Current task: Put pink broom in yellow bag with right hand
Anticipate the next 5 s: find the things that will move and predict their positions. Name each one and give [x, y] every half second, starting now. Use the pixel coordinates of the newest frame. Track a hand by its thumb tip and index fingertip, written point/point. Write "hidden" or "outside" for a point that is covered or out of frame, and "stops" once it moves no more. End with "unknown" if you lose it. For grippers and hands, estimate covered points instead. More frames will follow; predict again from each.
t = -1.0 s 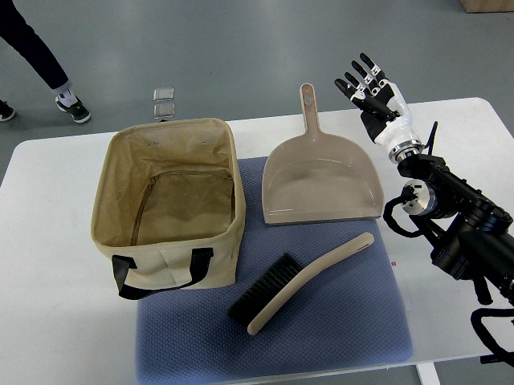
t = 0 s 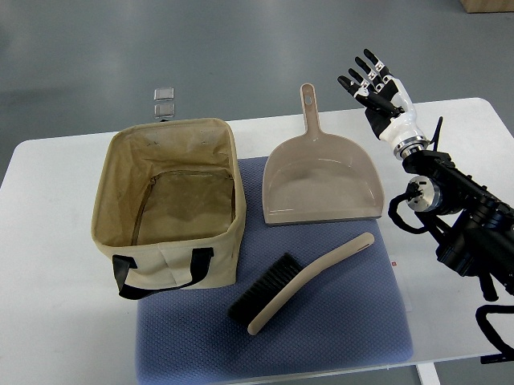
pink broom with black bristles: [295, 282] [295, 282] [295, 282] [295, 282] [295, 282] [295, 282] [295, 282] [295, 282] [295, 283] [298, 276] [307, 235]
white and black robot hand: [358, 96]/[340, 79] [351, 113]/[336, 74] [343, 129]/[333, 69] [348, 176]/[325, 118] [356, 229]/[315, 181] [359, 263]/[310, 224] [353, 266]/[311, 237] [346, 267]/[314, 250] [343, 264]/[319, 254] [344, 254]/[326, 245] [355, 208]/[338, 200]

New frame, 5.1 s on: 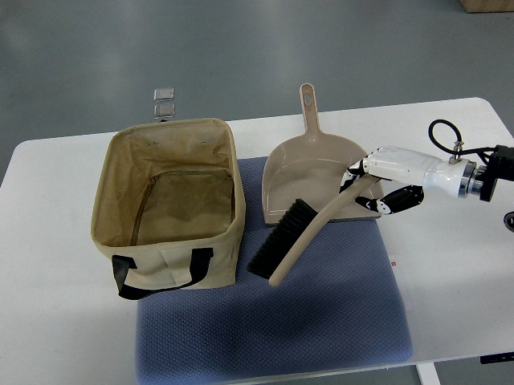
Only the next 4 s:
pink broom with black bristles: [308, 227] [277, 179] [245, 131] [219, 119] [199, 160] [201, 177] stops
white and black robot hand: [357, 200]/[341, 191] [328, 151]/[313, 140] [300, 101]/[285, 90] [277, 87]/[255, 66] [261, 124]/[222, 84] [263, 117]/[223, 59] [317, 72]/[320, 11] [363, 72]/[365, 37] [380, 83]/[361, 68]

